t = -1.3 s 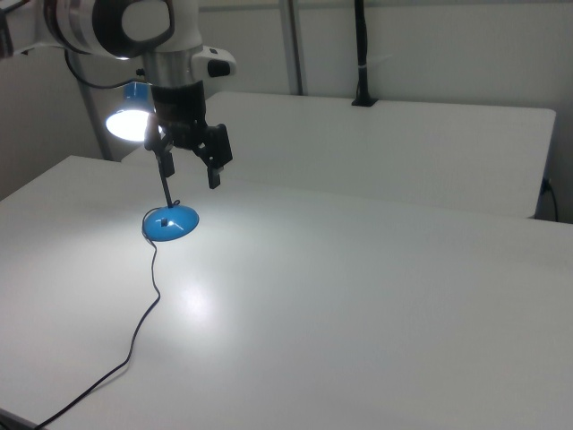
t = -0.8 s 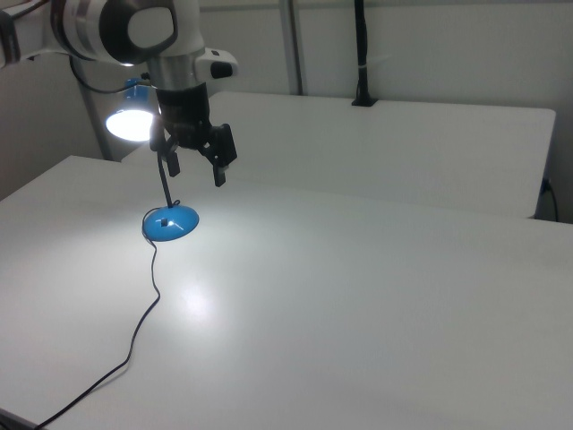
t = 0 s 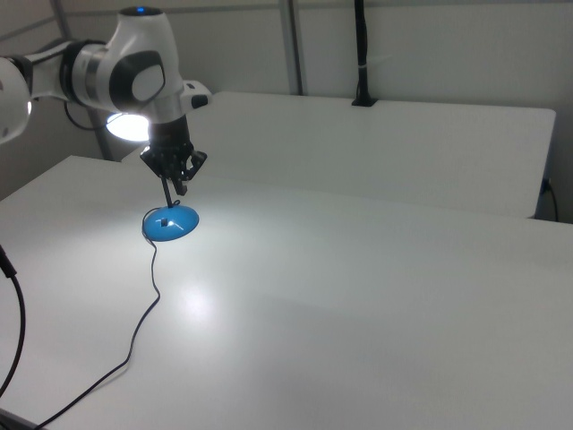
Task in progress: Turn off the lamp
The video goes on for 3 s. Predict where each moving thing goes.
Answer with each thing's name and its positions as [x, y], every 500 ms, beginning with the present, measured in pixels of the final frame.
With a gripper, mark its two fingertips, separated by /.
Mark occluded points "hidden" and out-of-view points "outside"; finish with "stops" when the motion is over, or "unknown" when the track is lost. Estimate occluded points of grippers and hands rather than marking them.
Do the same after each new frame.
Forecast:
gripper: [186, 193]/[181, 193] [170, 209]/[169, 209] [169, 220]/[169, 220] [172, 224]/[171, 224] [170, 219]/[169, 219] [163, 221]/[162, 221] [161, 226]/[161, 226]

